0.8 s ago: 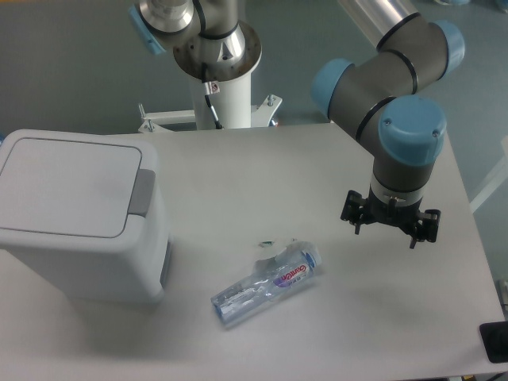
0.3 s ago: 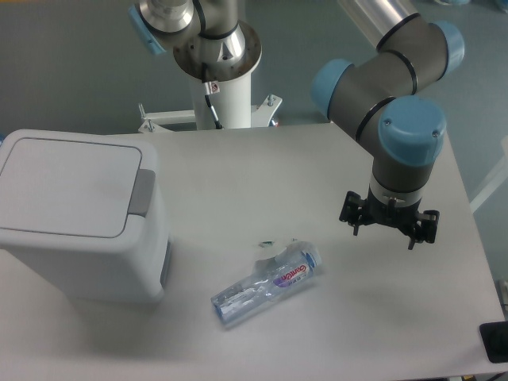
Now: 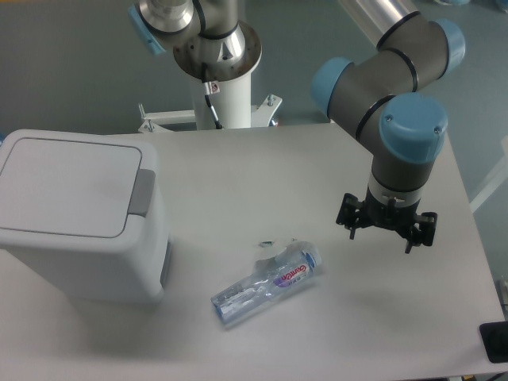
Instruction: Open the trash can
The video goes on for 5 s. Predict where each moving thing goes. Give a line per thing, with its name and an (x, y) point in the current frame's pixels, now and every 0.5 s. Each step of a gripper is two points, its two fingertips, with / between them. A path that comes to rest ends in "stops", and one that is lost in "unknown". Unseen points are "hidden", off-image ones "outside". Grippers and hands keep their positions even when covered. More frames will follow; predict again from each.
white trash can lid: (67, 187) (67, 187) (67, 187) (67, 187) (67, 187) (67, 187) (67, 187) (67, 187) (66, 186) (66, 184) (21, 155)
gripper: (409, 245)/(358, 232) (394, 252)/(341, 250) (347, 261)/(293, 261) (293, 244)/(236, 238) (243, 225)/(184, 214) (216, 211)/(158, 198) (214, 212)/(158, 200) (208, 210)/(152, 198) stops

